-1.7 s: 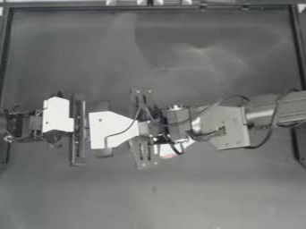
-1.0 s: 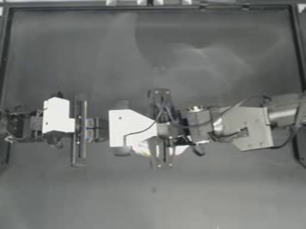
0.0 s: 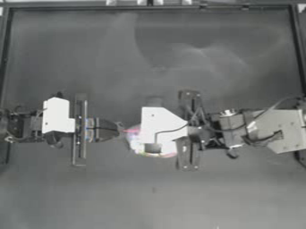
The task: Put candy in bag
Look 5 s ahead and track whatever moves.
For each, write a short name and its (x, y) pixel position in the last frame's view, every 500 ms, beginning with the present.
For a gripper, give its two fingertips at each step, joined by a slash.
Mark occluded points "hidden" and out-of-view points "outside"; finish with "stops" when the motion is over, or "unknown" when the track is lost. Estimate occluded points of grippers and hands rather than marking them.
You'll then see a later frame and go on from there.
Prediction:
left gripper: (125, 129)/(125, 131) (125, 129)/(125, 131) (125, 129)/(125, 131) (126, 129)/(126, 131) (126, 129)/(126, 131) (127, 130)/(127, 132) (127, 130)/(127, 133) (130, 131)/(130, 134) (132, 133)/(132, 135) (135, 134)/(135, 136) (138, 135)/(138, 137)
right gripper: (156, 130)/(156, 132) (170, 129)/(170, 131) (181, 128)/(181, 131) (192, 128)/(192, 131) (199, 129)/(199, 131) (201, 130)/(201, 132) (204, 131)/(204, 134) (199, 132)/(199, 134) (192, 133)/(192, 135) (188, 133)/(188, 135) (188, 133)/(188, 136)

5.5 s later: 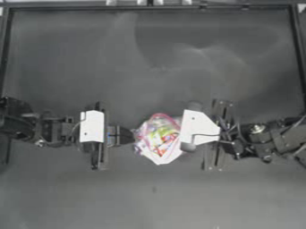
right gripper: (188, 133)/(188, 136) (188, 130)/(187, 138) (188, 127)/(186, 140) (192, 123)/(189, 142) (202, 118)/(199, 142) (219, 111)/(215, 135) (219, 114)/(216, 135) (220, 116)/(216, 135) (220, 118)/(217, 134) (219, 120)/(217, 133) (220, 122)/(218, 132)

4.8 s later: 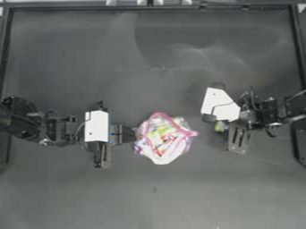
green wrapped candy: (224, 127) (224, 127) (229, 120) (216, 110) (187, 119) (165, 129) (158, 134) (158, 134) (159, 134) stops
right gripper: (219, 122)/(218, 131) (220, 122)/(218, 132) (225, 115)/(223, 125) (213, 105)/(211, 115) (185, 114)/(183, 124) (165, 124)/(163, 133) (157, 128)/(155, 138) (156, 127)/(154, 141) (157, 123)/(153, 144) (161, 119)/(157, 141) (166, 114)/(162, 137)

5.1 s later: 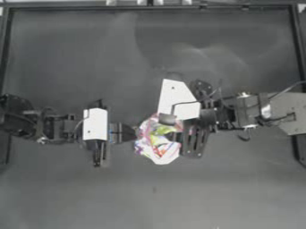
left gripper: (142, 132)/(142, 135) (141, 131)/(141, 134) (140, 131)/(140, 134) (135, 131)/(135, 133) (131, 130)/(131, 133) (132, 128)/(131, 137) (131, 119)/(131, 149) (125, 119)/(124, 149) (112, 115)/(111, 146) (97, 112)/(96, 144) (82, 110)/(81, 142)
right gripper: (166, 114)/(163, 137) (170, 110)/(166, 134) (172, 108)/(169, 132) (173, 108)/(170, 132) (174, 108)/(170, 131) (174, 108)/(170, 131) (175, 108)/(171, 131) (182, 108)/(179, 131) (192, 111)/(190, 133) (196, 111)/(196, 134) (201, 109)/(201, 133)

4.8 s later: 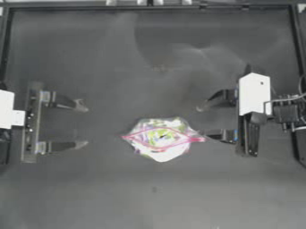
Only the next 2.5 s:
left gripper: (88, 110)/(88, 142) (74, 109)/(73, 141) (63, 107)/(61, 140) (55, 104)/(54, 137) (55, 102)/(54, 135) (48, 100)/(47, 133)
right gripper: (197, 109)/(197, 133) (205, 109)/(204, 133) (211, 107)/(210, 131) (217, 106)/(216, 130) (227, 104)/(226, 128) (236, 102)/(235, 126)

